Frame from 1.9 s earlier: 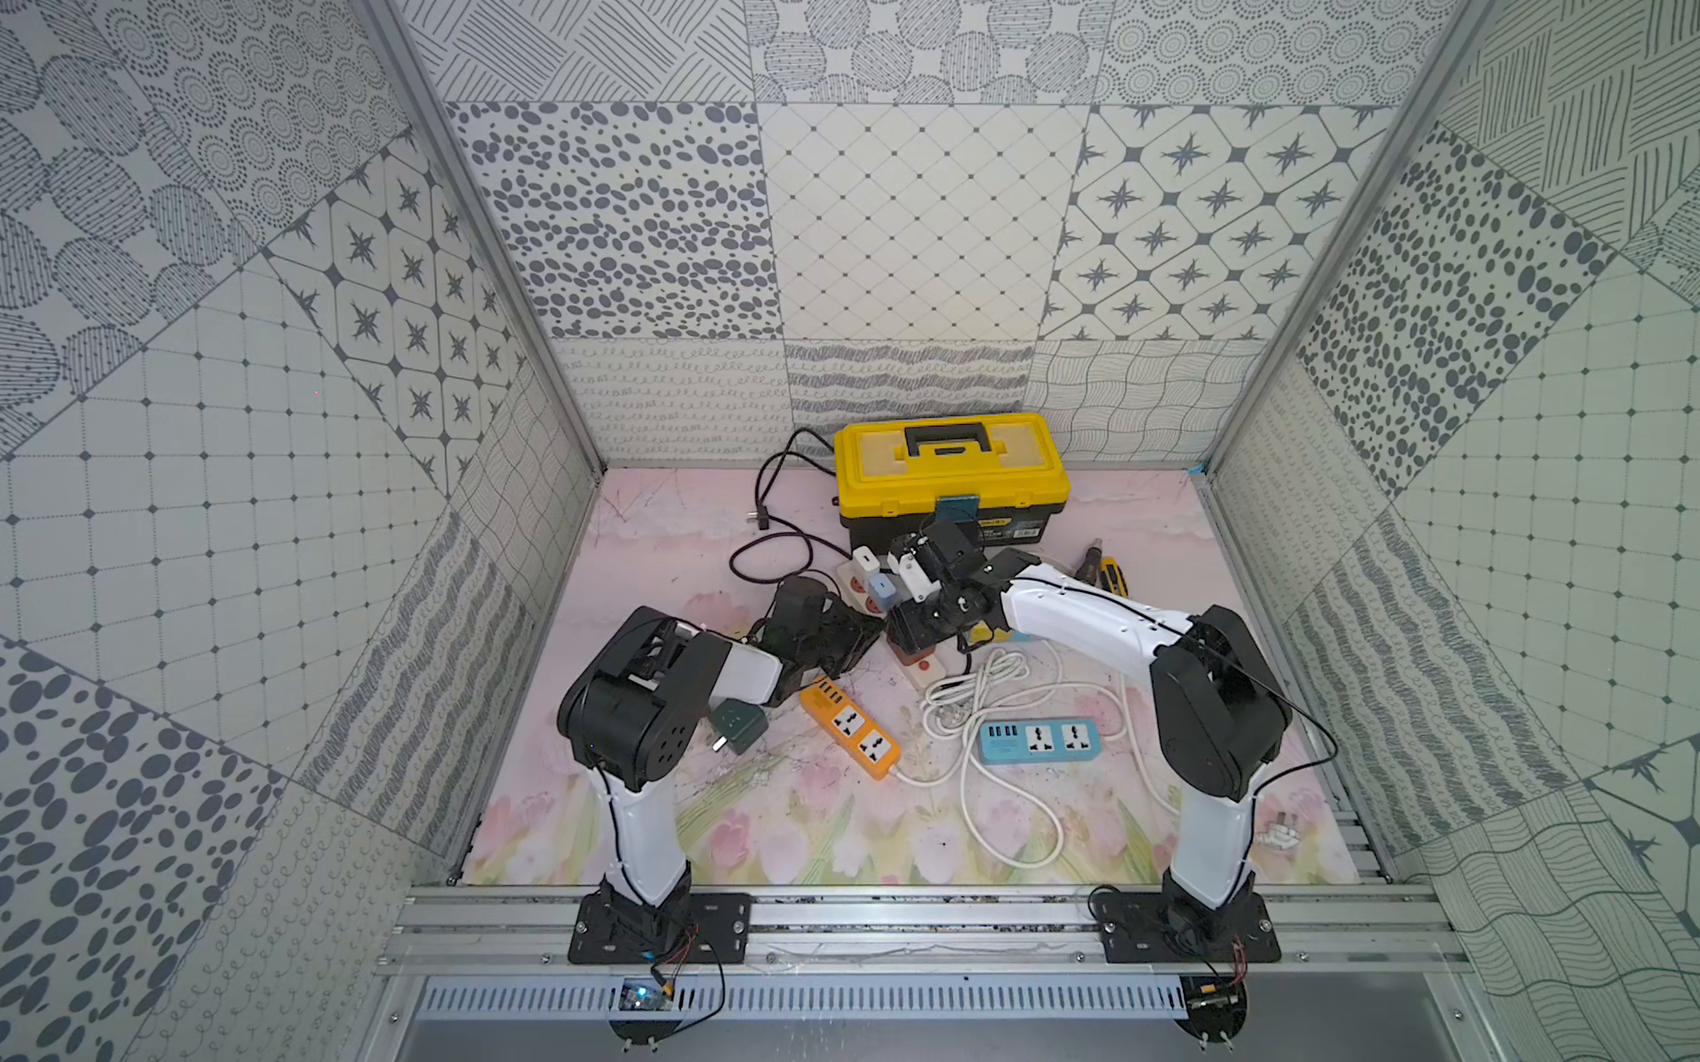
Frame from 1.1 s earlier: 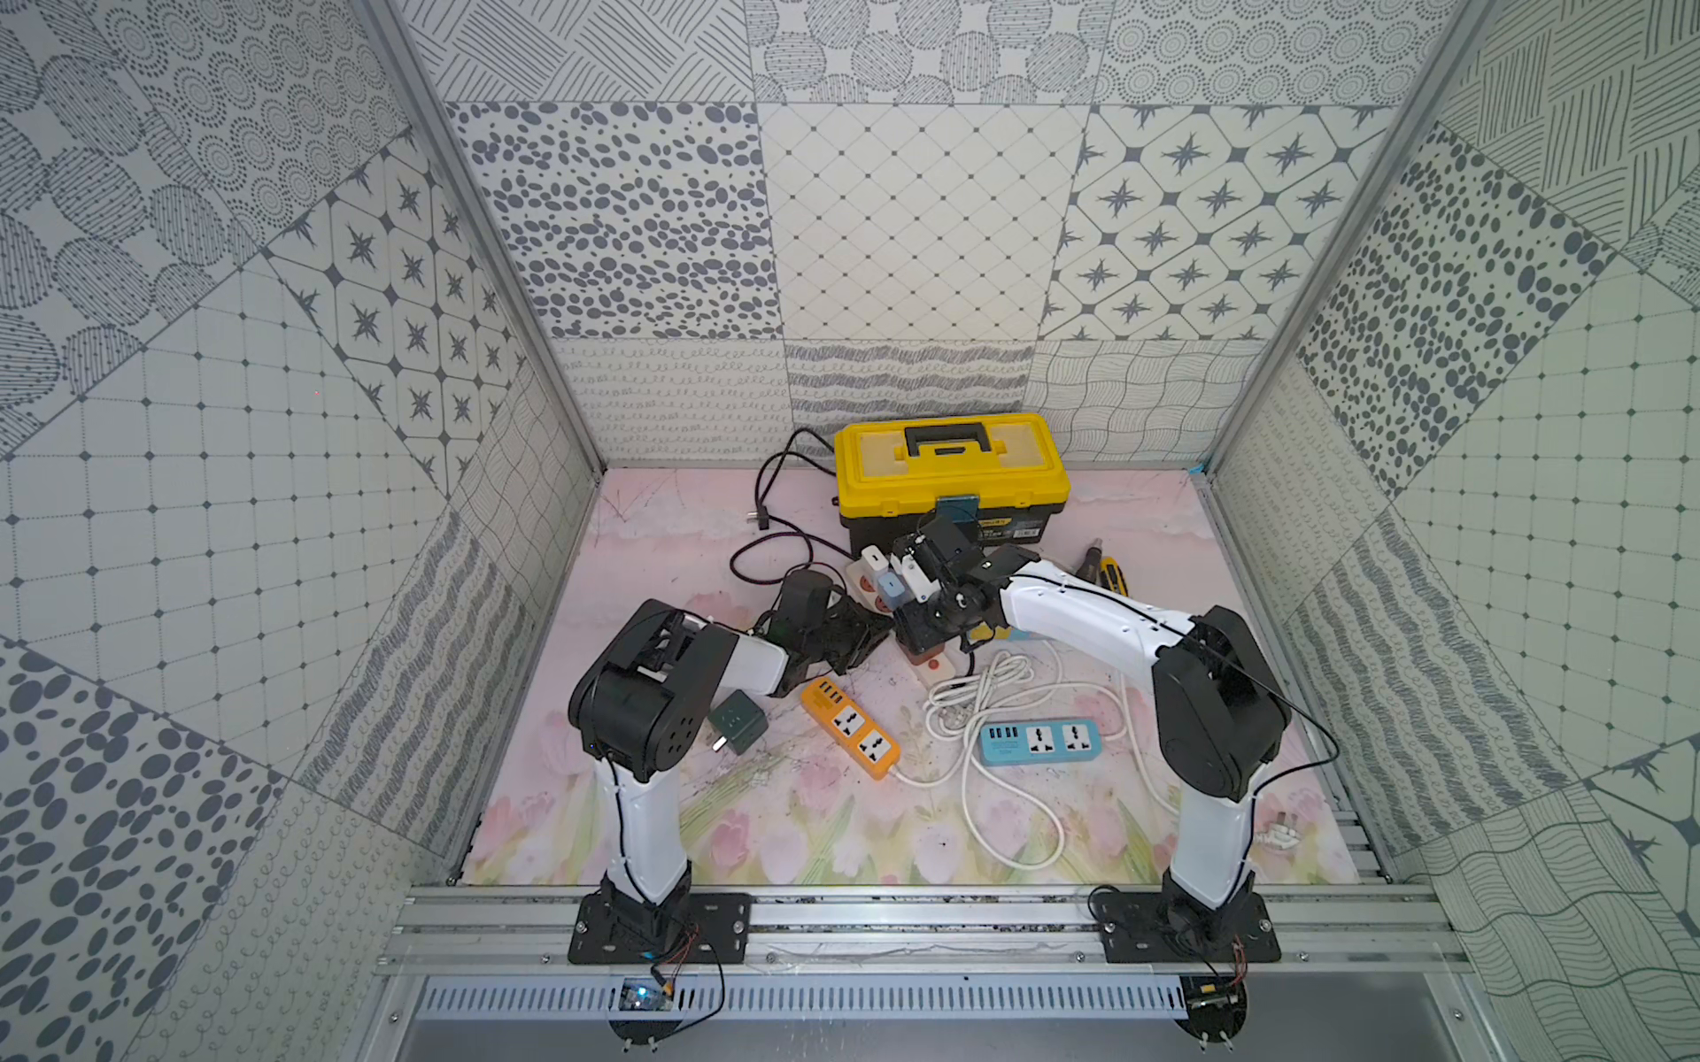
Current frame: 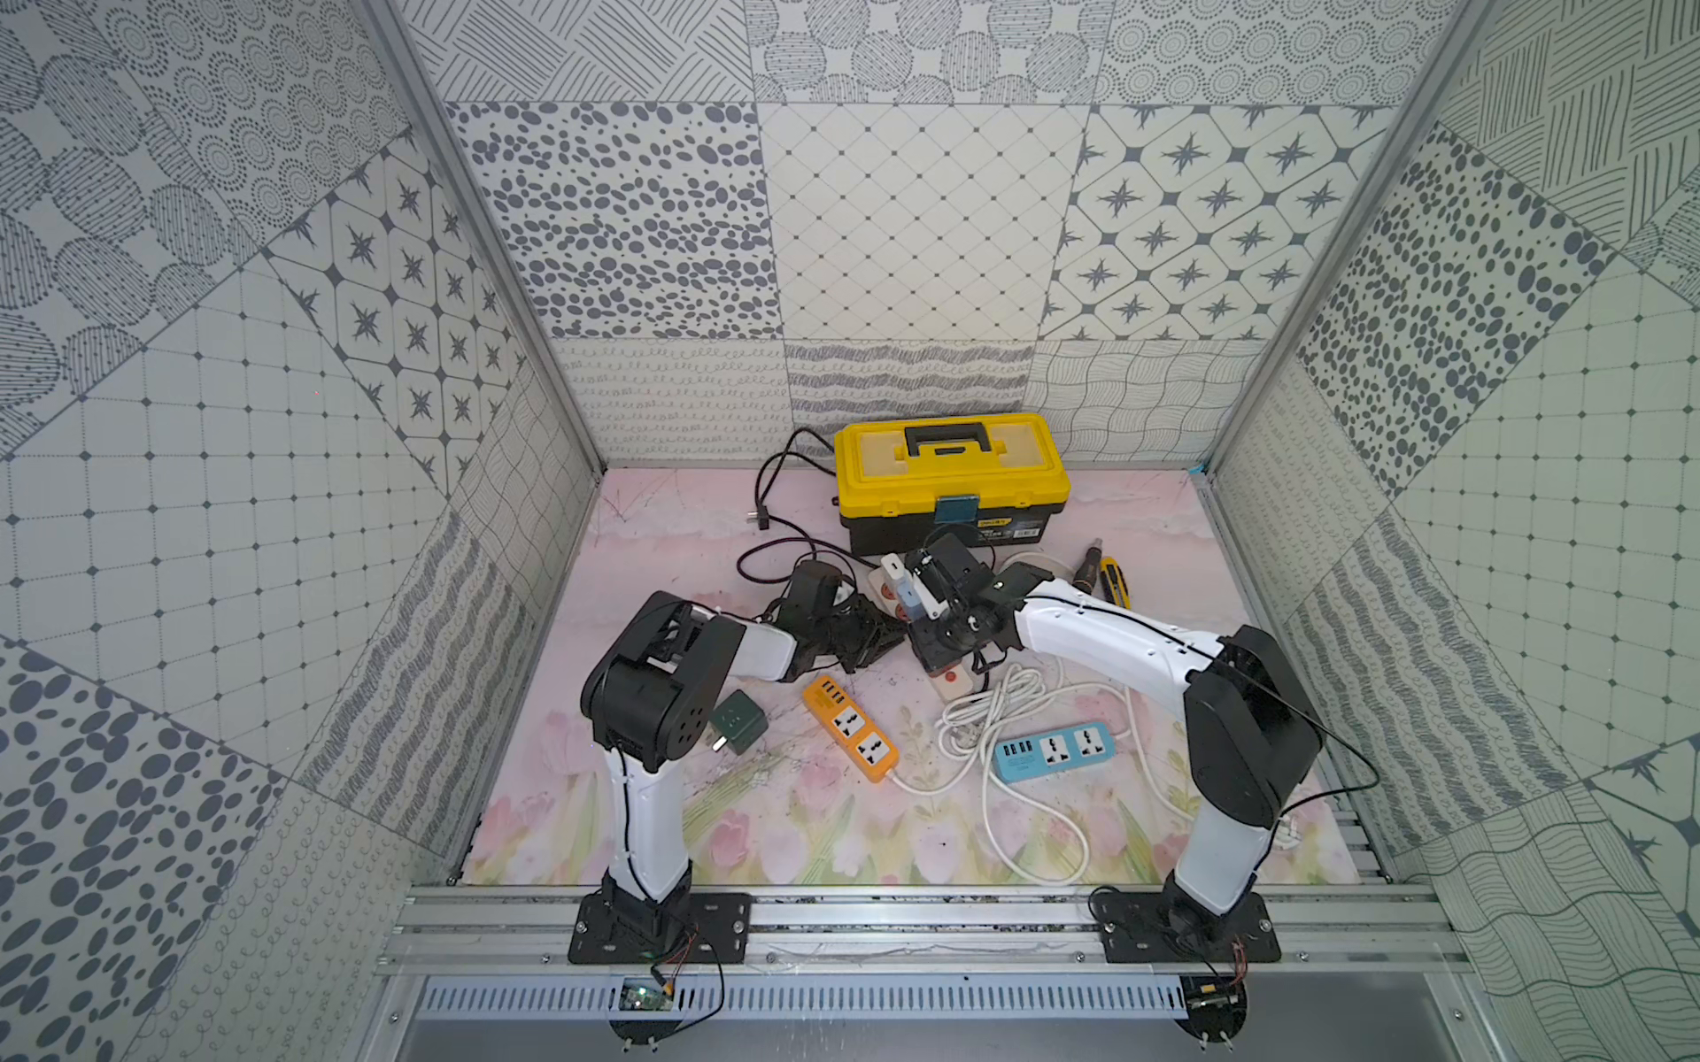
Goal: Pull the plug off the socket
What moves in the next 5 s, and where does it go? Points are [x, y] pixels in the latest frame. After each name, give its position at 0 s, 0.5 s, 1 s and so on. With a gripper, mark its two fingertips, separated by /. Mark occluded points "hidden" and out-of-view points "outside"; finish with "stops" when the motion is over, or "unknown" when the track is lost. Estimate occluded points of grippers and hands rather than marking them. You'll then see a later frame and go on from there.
dark red cube adapter: [932, 645] [934, 641] [946, 628] [879, 635] [786, 643] [749, 645] hidden [725, 656] [725, 656] [725, 656] hidden
robot's left gripper: [901, 642]/[906, 634] [900, 638]/[906, 629] [874, 619]/[891, 604] [758, 626]/[805, 620] [712, 646]/[767, 635] [705, 653]/[761, 641] [705, 653]/[761, 641] [731, 649]/[780, 643] [794, 660]/[831, 639] [864, 644]/[878, 628] [901, 645]/[913, 630]
robot's right gripper: [914, 649]/[950, 631] [911, 619]/[945, 606] [958, 628]/[986, 623] [874, 635]/[892, 636] [783, 632]/[808, 632] [707, 643]/[735, 641] [699, 660]/[744, 646] [841, 626]/[886, 600] [942, 622]/[980, 618] [919, 614]/[952, 608] [918, 624]/[950, 615]

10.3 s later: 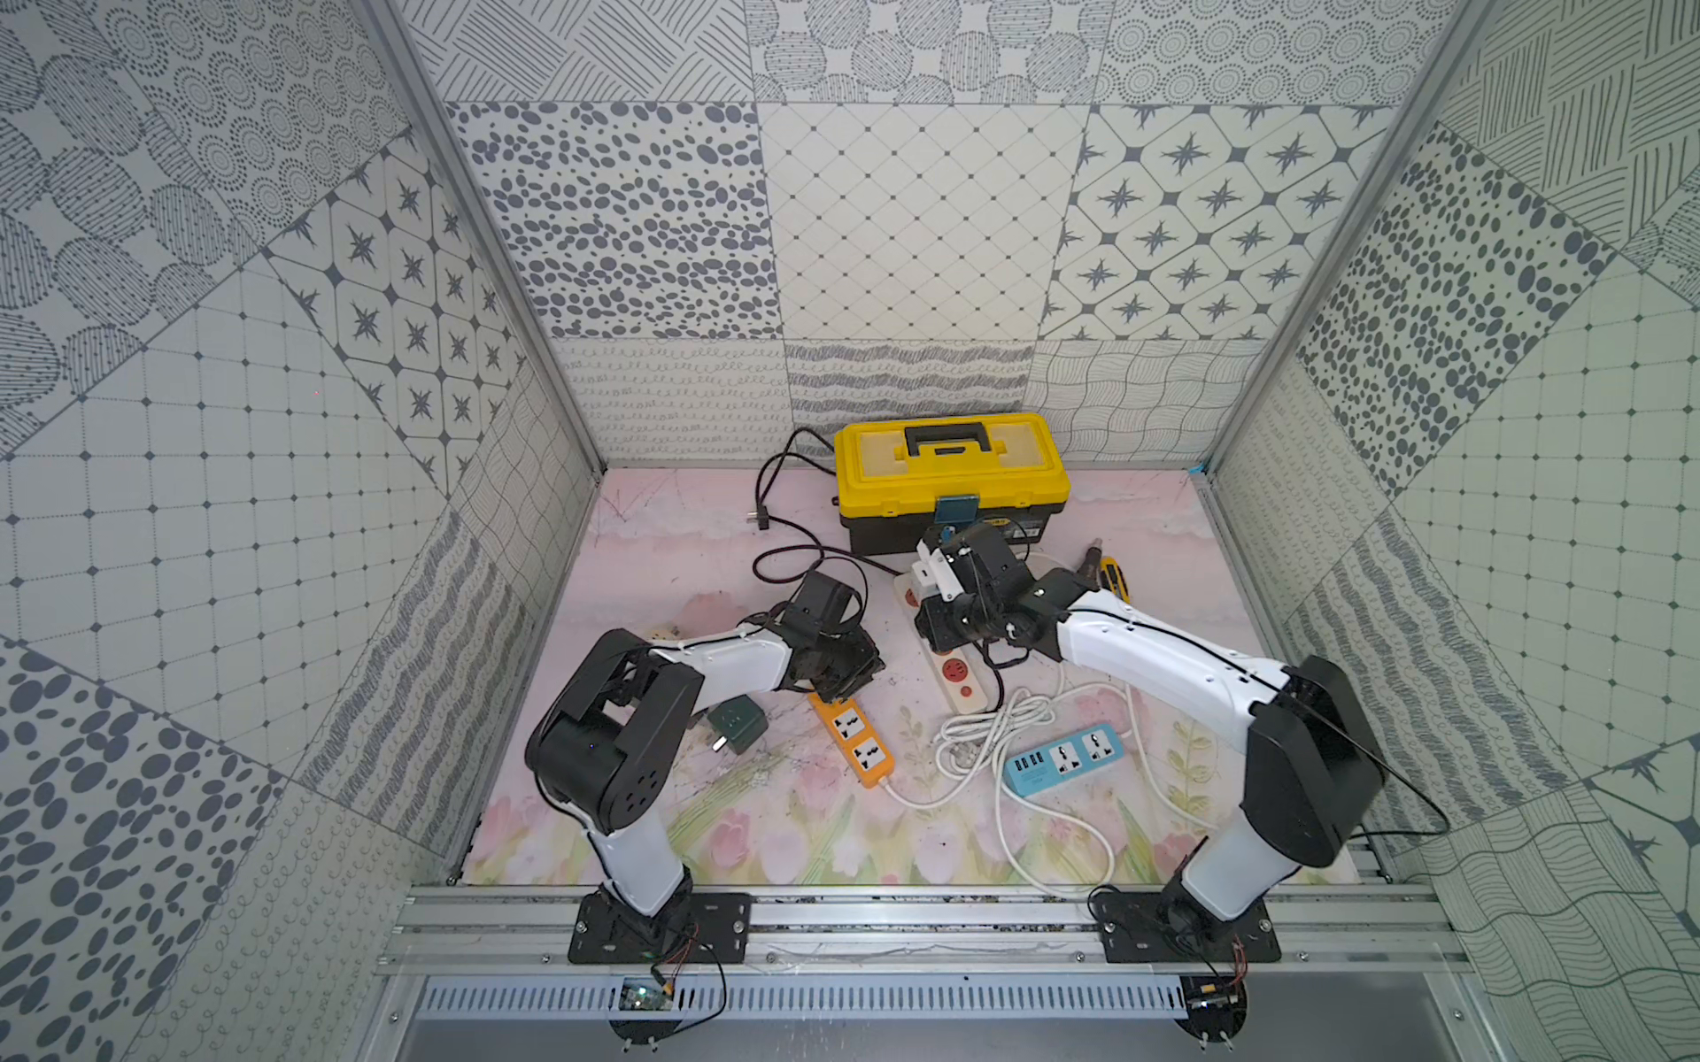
small gray plug: [927, 627] [871, 627] [815, 627] [769, 623] [752, 616] stops
robot's left gripper: [873, 676]/[884, 664] [790, 637]/[826, 622] [710, 653]/[758, 650] [716, 663]/[769, 658] [717, 654]/[769, 651] [763, 654]/[805, 648] [832, 648]/[860, 627] [881, 641]/[907, 612] [881, 654]/[906, 623] [892, 651]/[908, 628] [909, 641]/[920, 621]
robot's right gripper: [919, 621]/[938, 615] [905, 619]/[918, 617] [797, 630]/[811, 631] [761, 618]/[776, 618] [751, 619]/[781, 615] [868, 607]/[898, 592] [933, 613]/[963, 607] [920, 586]/[954, 581] [922, 606]/[953, 597] [925, 606]/[943, 600] [921, 609]/[938, 603]

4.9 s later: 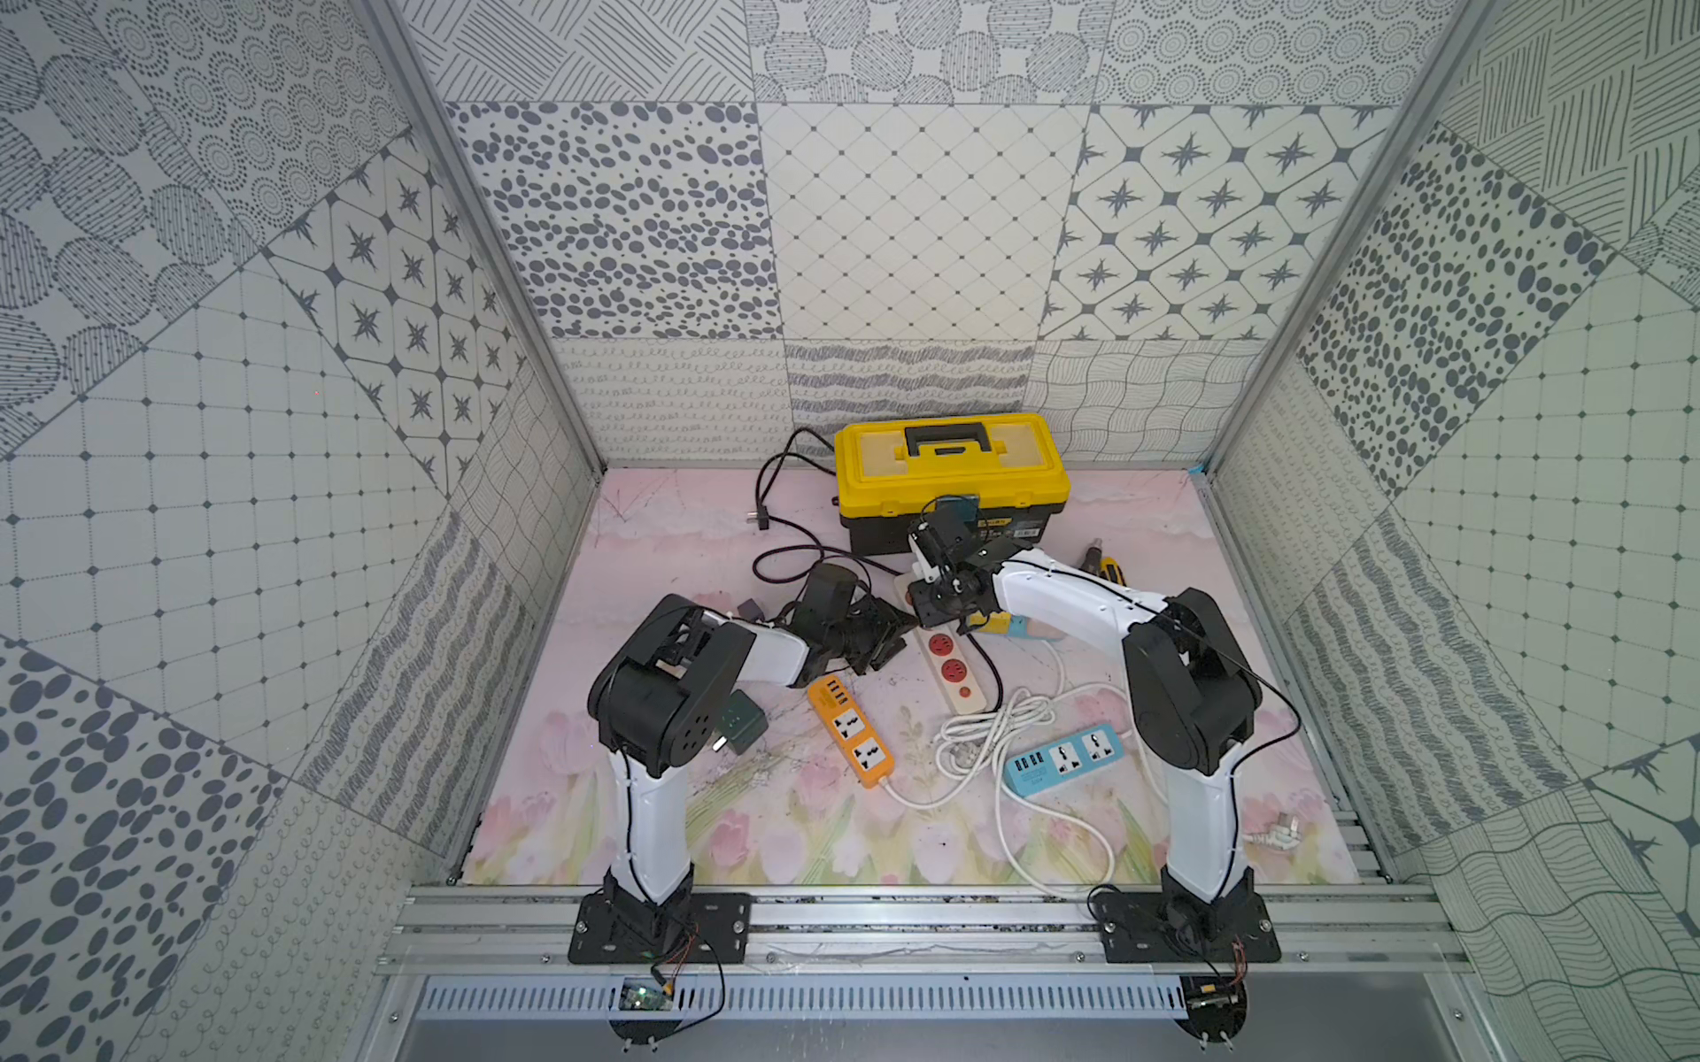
light blue plug: [935, 603] [935, 603] [935, 604] [936, 604] [933, 592] [951, 596] [944, 612] [897, 618] [834, 609] [785, 605] [735, 601]
robot's left gripper: [906, 642]/[918, 622] [912, 639]/[919, 626] [914, 638]/[921, 626] [916, 637]/[923, 625] [918, 640]/[926, 628] [906, 644]/[916, 630] [862, 623]/[878, 612] [758, 639]/[806, 626] [723, 640]/[777, 623] [706, 648]/[762, 630] [704, 652]/[761, 634]
robot's right gripper: [921, 609]/[938, 603] [920, 609]/[938, 603] [922, 609]/[940, 604] [930, 606]/[949, 602] [929, 606]/[948, 601] [945, 597]/[965, 592] [953, 605]/[968, 604] [897, 608]/[905, 610] [815, 593]/[825, 596] [750, 574]/[764, 577] [717, 553]/[741, 562]

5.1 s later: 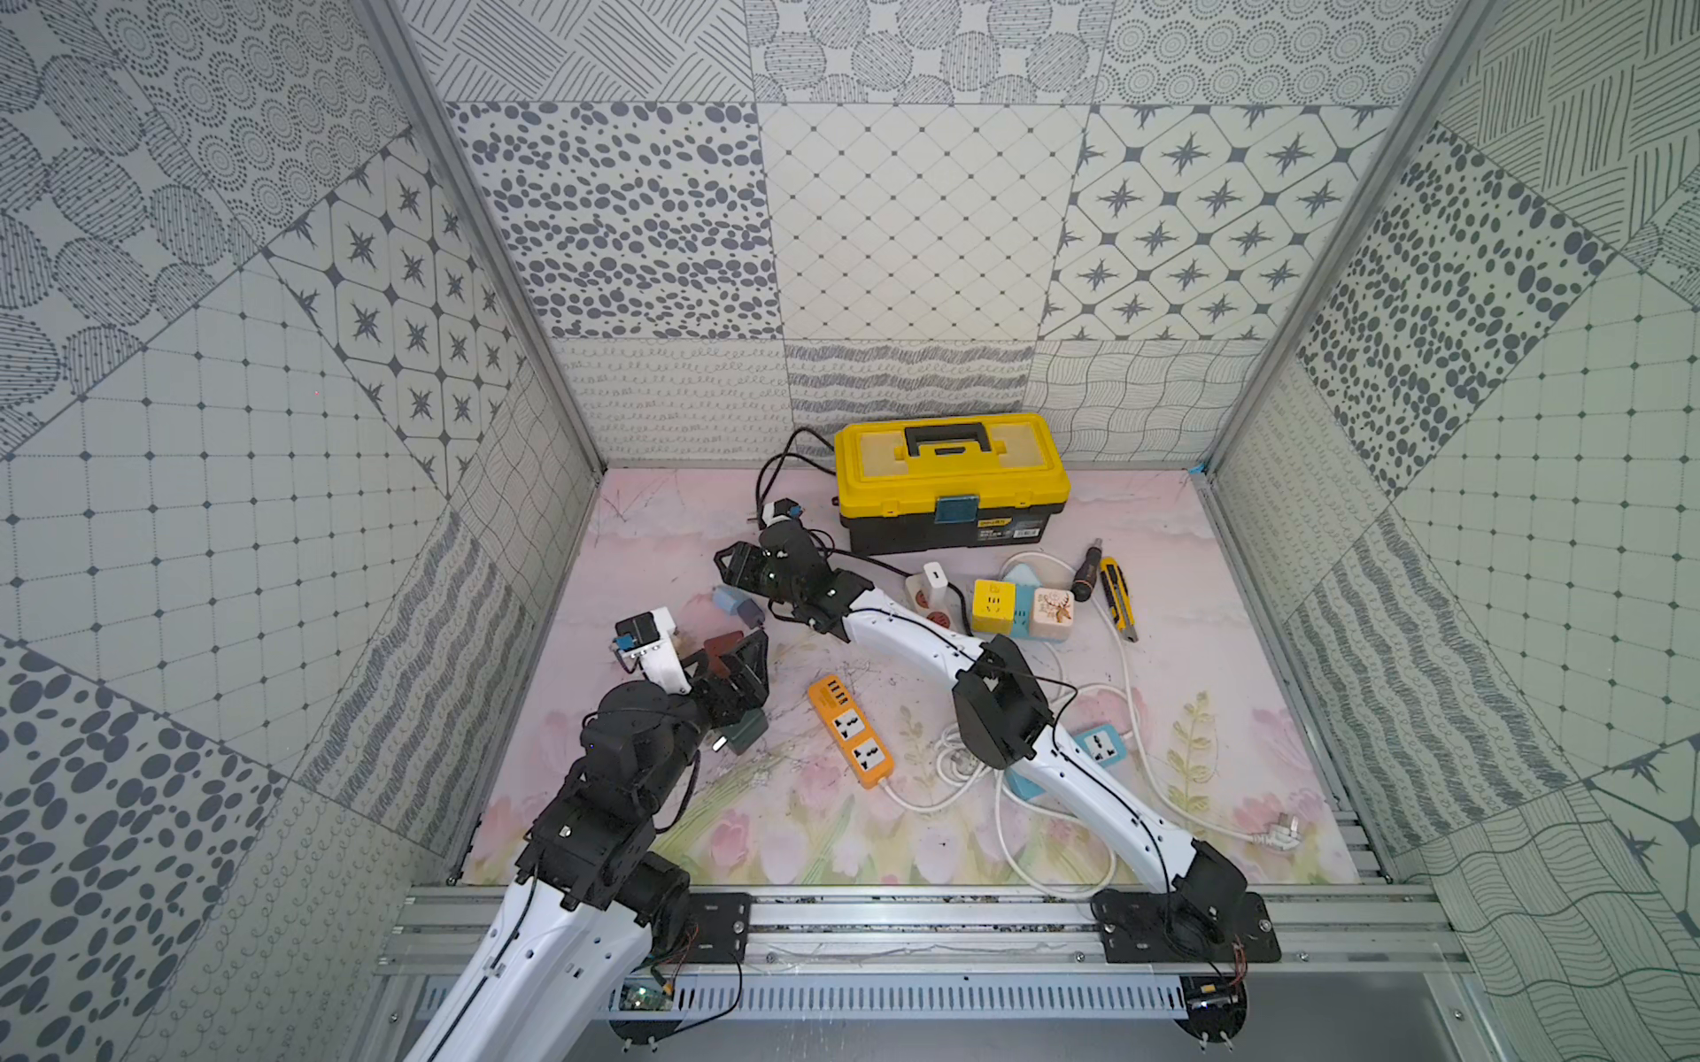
cream power strip with red sockets: [948, 648] [948, 648] [948, 648] [948, 648] [942, 648] [917, 651] [911, 653] [911, 653] [908, 653] [893, 652] [881, 658]
pale blue strip with yellow and cream cubes: [1020, 613] [1020, 613] [1020, 613] [1020, 613] [1013, 612] [985, 605] stops
robot's left gripper: [704, 652]/[760, 633] [728, 644]/[777, 632] [798, 639]/[831, 617] [891, 614]/[927, 591] [924, 580]/[966, 567] [894, 580]/[939, 576] [887, 576]/[929, 576] [891, 577]/[933, 579] [898, 586]/[921, 588] [896, 585]/[914, 587] [884, 592]/[903, 594]
robot's right gripper: [715, 553]/[741, 563] [769, 556]/[796, 551] [942, 621]/[971, 616] [971, 672]/[996, 676] [959, 657]/[977, 663] [917, 664]/[931, 667] [922, 669]/[940, 674] [923, 672]/[940, 677] [935, 656]/[950, 659] [915, 666]/[931, 674] [887, 650]/[901, 660]

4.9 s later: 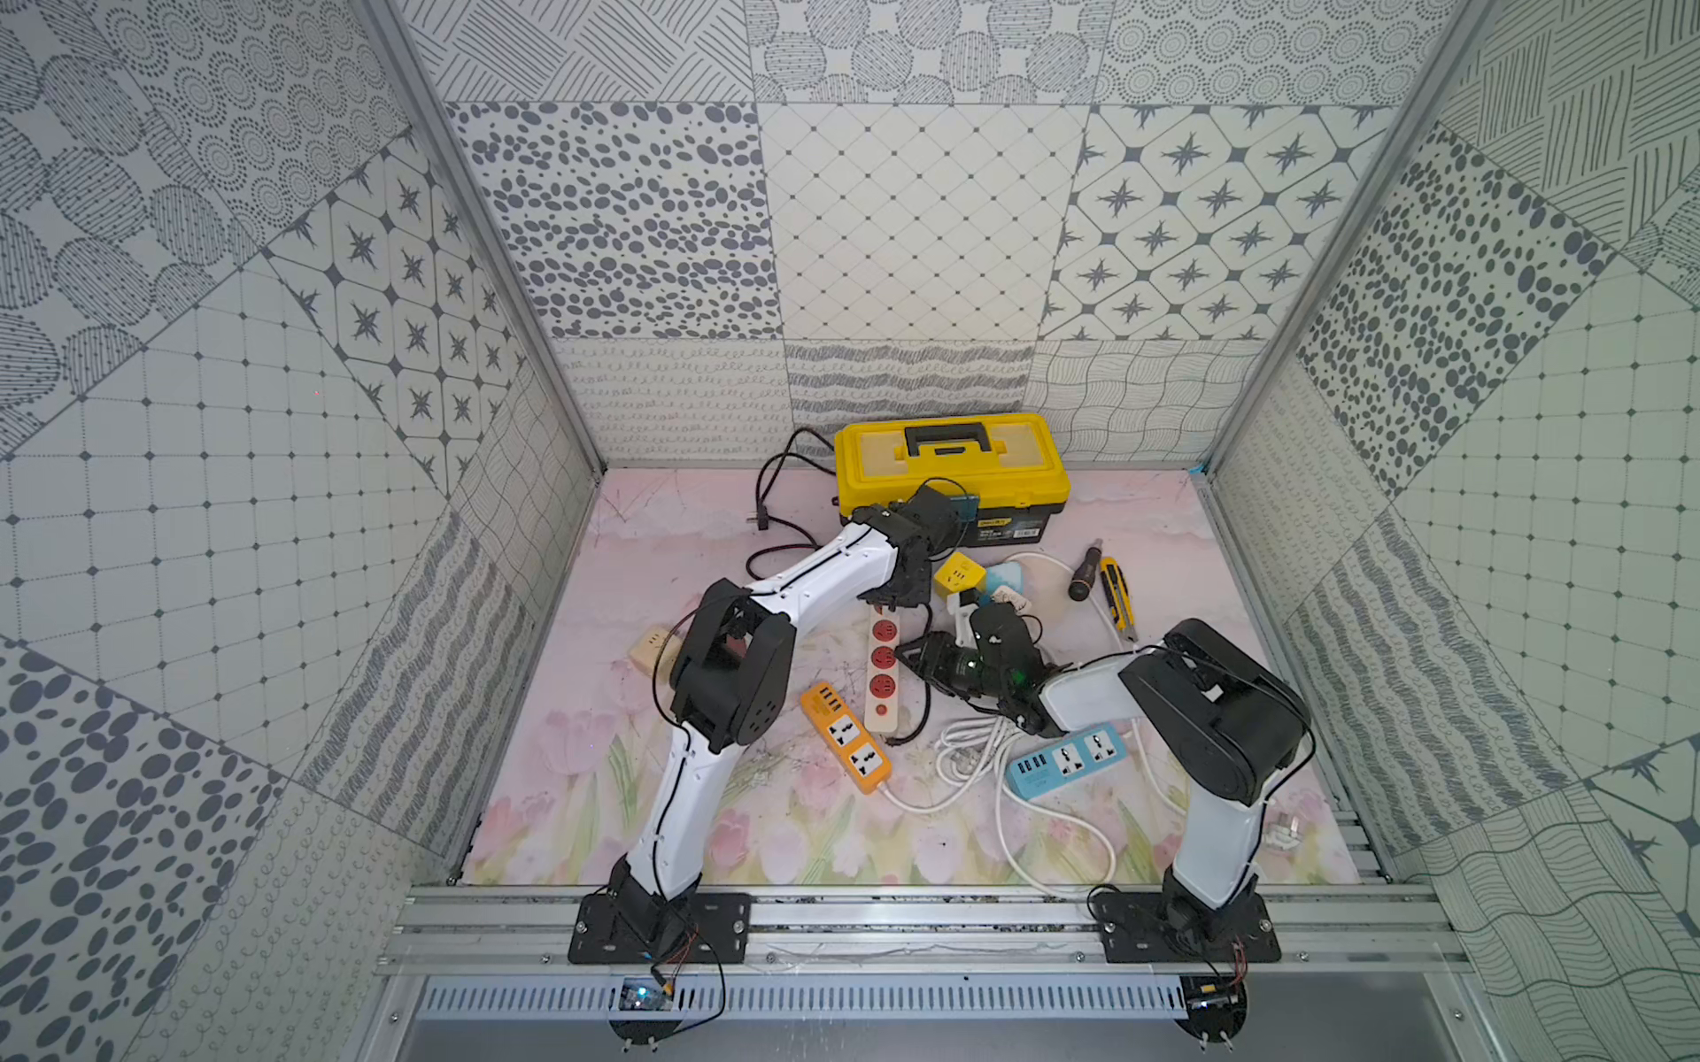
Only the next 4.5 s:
robot's left gripper: [885, 592]/[903, 594] [876, 592]/[895, 592] [864, 602]/[883, 601] [861, 603]/[878, 602] [865, 590]/[883, 590] [876, 596]/[895, 595] [756, 617]/[774, 608] [705, 598]/[715, 583] [702, 564]/[709, 549] [683, 565]/[697, 537]
robot's right gripper: [895, 651]/[908, 661] [883, 644]/[897, 655] [873, 646]/[887, 654] [870, 643]/[883, 649] [868, 640]/[881, 646] [866, 637]/[879, 644] [862, 640]/[884, 641] [923, 644]/[945, 634] [996, 636]/[1021, 631] [1033, 633]/[1060, 631]

